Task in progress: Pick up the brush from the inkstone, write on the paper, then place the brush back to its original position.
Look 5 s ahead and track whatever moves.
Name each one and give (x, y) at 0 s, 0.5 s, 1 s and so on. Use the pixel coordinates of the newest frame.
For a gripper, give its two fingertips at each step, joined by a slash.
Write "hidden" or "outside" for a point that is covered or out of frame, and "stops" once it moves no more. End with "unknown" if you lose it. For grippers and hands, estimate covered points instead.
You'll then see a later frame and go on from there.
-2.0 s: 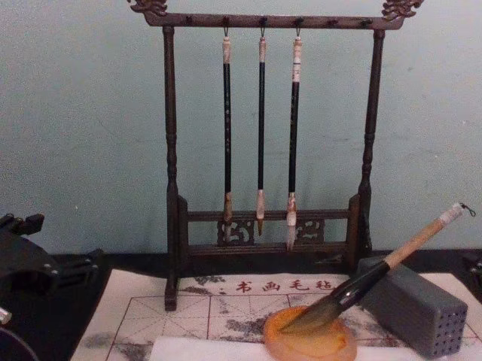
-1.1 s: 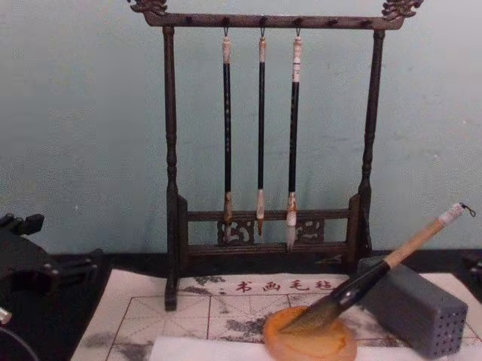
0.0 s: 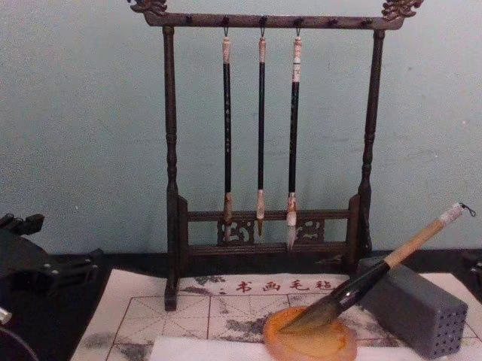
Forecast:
robot's right gripper: (468, 256)/outside (468, 256)/outside (457, 265)/outside (446, 246)/outside (438, 229)/outside (422, 221)/(461, 257) (405, 213)/(442, 250) (397, 210)/(432, 249) (400, 207)/(434, 247) stops

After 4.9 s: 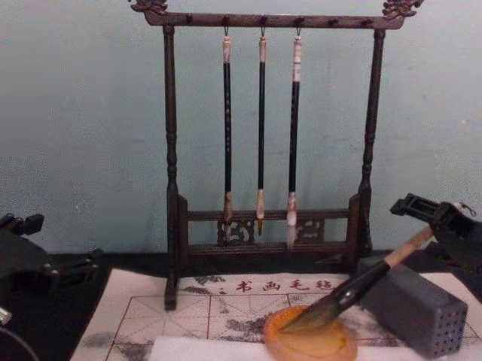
large calligraphy brush with wooden handle: (372, 272) (372, 272) (373, 271) (373, 271) (374, 258) (374, 237) (374, 217) (378, 211) (381, 206) (382, 200) (375, 190)
robot's right gripper: (400, 206)/(433, 246) (406, 215)/(426, 238) (414, 223)/(421, 231) (414, 223)/(421, 231) (416, 202)/(423, 210) (413, 170)/(420, 178) (401, 152)/(409, 157) (394, 158)/(403, 161) (396, 151)/(405, 153) (402, 131)/(411, 132) (400, 111)/(408, 114)

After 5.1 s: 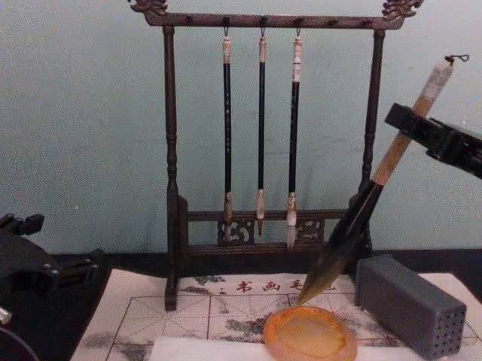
large calligraphy brush with wooden handle: (374, 188) (360, 211) (341, 246) (316, 263) (307, 270) (297, 277) (294, 281) (297, 280) (303, 278) (311, 266) (331, 229)
robot's right gripper: (397, 110)/(405, 113) (381, 126)/(389, 128) (356, 158)/(364, 159) (327, 172)/(335, 173) (310, 182)/(319, 181) (306, 191)/(314, 190) (304, 196)/(312, 195) (306, 195)/(315, 194) (312, 192)/(321, 191) (320, 188)/(329, 187) (344, 146)/(352, 147)

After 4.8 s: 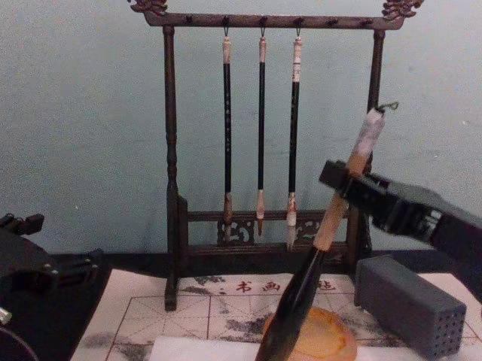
large calligraphy brush with wooden handle: (316, 255) (352, 190) (379, 183) (376, 212) (373, 240) (369, 255) (368, 260) (367, 264) (367, 265) (369, 268) (373, 272)
robot's right gripper: (332, 165)/(340, 165) (379, 106)/(387, 111) (415, 115)/(422, 122) (420, 170)/(427, 179) (417, 192)/(424, 201) (411, 201)/(418, 211) (411, 206)/(418, 215) (411, 212)/(418, 221) (410, 214)/(418, 223) (405, 207)/(421, 228) (396, 197)/(429, 238)

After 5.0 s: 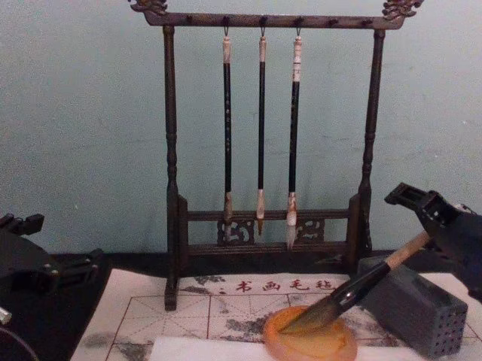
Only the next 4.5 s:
robot's right gripper: (396, 197)/(429, 238) (395, 195)/(431, 239) (412, 202)/(448, 248) (443, 210)/outside (425, 214)/(478, 233) (404, 252)/(464, 242) (403, 269)/(462, 254) stops

